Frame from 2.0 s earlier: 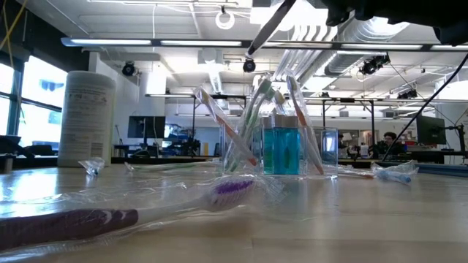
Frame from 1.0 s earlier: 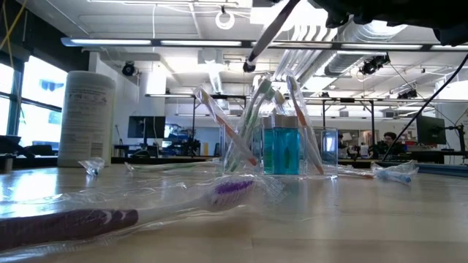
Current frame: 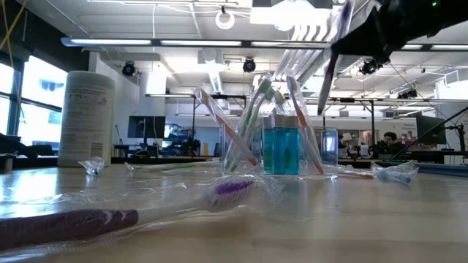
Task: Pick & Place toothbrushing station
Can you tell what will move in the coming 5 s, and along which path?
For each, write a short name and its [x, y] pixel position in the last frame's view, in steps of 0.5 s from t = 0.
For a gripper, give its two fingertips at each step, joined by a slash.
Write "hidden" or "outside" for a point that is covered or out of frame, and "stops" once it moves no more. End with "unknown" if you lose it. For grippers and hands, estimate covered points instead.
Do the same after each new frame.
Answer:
purple wrapped toothbrush: [334, 58] [317, 99] [315, 120] stops
green wrapped toothbrush: [174, 167] [174, 167] [174, 167] [174, 167] [174, 167] [174, 167] [174, 167] [175, 167] [177, 167] [153, 165] hidden
light blue wrapped toothbrush: [92, 167] [92, 167] [92, 167] [92, 167] [92, 167] [92, 167] [92, 167] [92, 167] [92, 167] [91, 167] [83, 168]
robot's left gripper: outside [170, 8]/[172, 11] [160, 57]/[163, 62] [159, 67]/[161, 72] [157, 71]/[153, 77] [170, 128]/[166, 129] [182, 145]/[181, 145] [181, 169]/[180, 170] [171, 178]/[171, 179] [156, 168]/[156, 168] [158, 99]/[158, 99]
robot's right gripper: [331, 48]/[331, 49] [312, 85]/[313, 86] [308, 111]/[309, 112] [308, 106]/[312, 115] [326, 93]/[329, 104] [333, 84]/[333, 95] stops

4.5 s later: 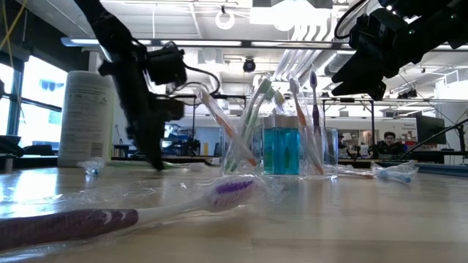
green wrapped toothbrush: [153, 165] hidden hidden [205, 5] [227, 7] [236, 8] [238, 8] [238, 8] [248, 10] [257, 11] [257, 13]
light blue wrapped toothbrush: [91, 167] [83, 168] [74, 168] stops
robot's left gripper: [156, 168]/[156, 168] [158, 99]/[158, 99] outside outside outside outside outside outside outside [269, 2]/[269, 1] [268, 5]/[268, 4]
robot's right gripper: [331, 82]/[331, 93] [331, 81]/[331, 93] [327, 67]/[326, 80] [325, 0]/[315, 18] outside outside outside outside outside outside outside

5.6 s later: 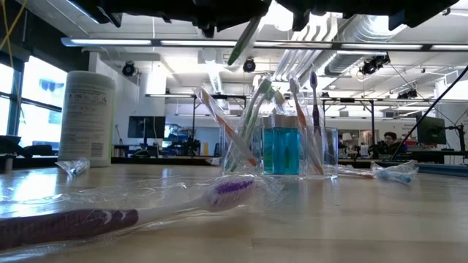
green wrapped toothbrush: [257, 15] [284, 29] [309, 44] [311, 87] [304, 119] [306, 118] [316, 110] stops
robot's left gripper: [267, 9]/[268, 7] [267, 16]/[270, 2] [249, 29]/[249, 12] [235, 54]/[233, 37] [233, 57]/[229, 37] [229, 65]/[223, 47] [226, 69]/[220, 52] [224, 71]/[218, 54] [223, 73]/[217, 57] [214, 84]/[206, 70] [212, 86]/[203, 72]
robot's right gripper: outside outside [308, 15]/[308, 16] [293, 72]/[293, 72] [285, 105]/[285, 105] [284, 93]/[288, 99] [321, 56]/[318, 71] [366, 44]/[361, 65] [387, 128]/[398, 134] [388, 172]/[401, 174] [399, 182]/[409, 180]

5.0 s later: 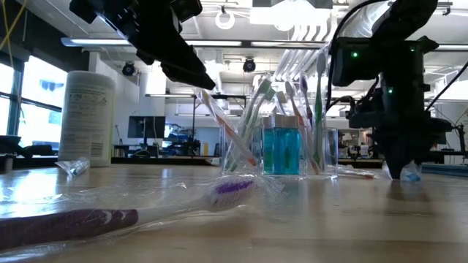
green wrapped toothbrush: [319, 108] [319, 108] [319, 108] [319, 108] [319, 108] [317, 108] [317, 108] [317, 108] [317, 108] [323, 110] [330, 114]
blue wrapped toothbrush: [401, 173] [415, 173] [408, 135] [366, 67] [325, 11] [285, 6] [282, 10] [278, 15] [274, 20] [261, 16] [233, 24]
robot's left gripper: [212, 86]/[203, 72] [211, 88]/[202, 74] [213, 85]/[205, 70] [236, 48]/[227, 27] outside outside outside outside outside outside outside
robot's right gripper: [399, 182]/[409, 180] [417, 177]/[418, 177] [412, 141]/[413, 141] [358, 67]/[358, 67] [320, 12]/[321, 12] outside [270, 11]/[270, 12] [270, 21]/[270, 22] [271, 27]/[271, 28] [281, 29]/[280, 38] [313, 41]/[308, 53]

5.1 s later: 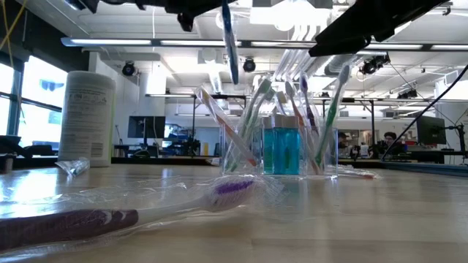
blue wrapped toothbrush: [227, 26] [228, 54] [228, 83] [229, 111] stops
robot's left gripper: outside [235, 53]/[235, 52] [242, 83]/[242, 83] [241, 87]/[241, 86] [240, 90]/[240, 89] [240, 90]/[240, 89] [241, 89]/[244, 81] [248, 94]/[251, 83] [256, 78]/[262, 70] [254, 27]/[254, 6] [233, 13]/outside
robot's right gripper: [314, 43]/[309, 54] [313, 43]/[309, 55] [314, 45]/[309, 56] [315, 47]/[310, 58] [315, 47]/[310, 58] [310, 61]/[307, 68] [306, 70]/[303, 77] [306, 71]/[303, 78] [306, 71]/[303, 78] [310, 70]/[304, 79] [310, 68]/[304, 78]

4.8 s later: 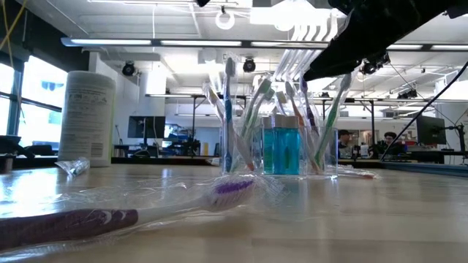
purple wrapped toothbrush: [121, 218] [121, 218] [121, 218] [121, 218] [121, 218] [118, 214] [115, 207] hidden hidden hidden hidden
robot's left gripper: outside [221, 63]/[230, 14] [163, 124]/[157, 72] [162, 169]/[152, 104] [141, 181]/[133, 149] [141, 233]/[144, 224] outside [132, 201]/[132, 201] outside outside outside
robot's right gripper: [309, 69]/[304, 79] [311, 52]/[303, 67] [351, 14]/[325, 43] outside/[346, 29] outside/[347, 24] outside/[362, 20] outside/[375, 1] outside/[372, 3] outside outside outside

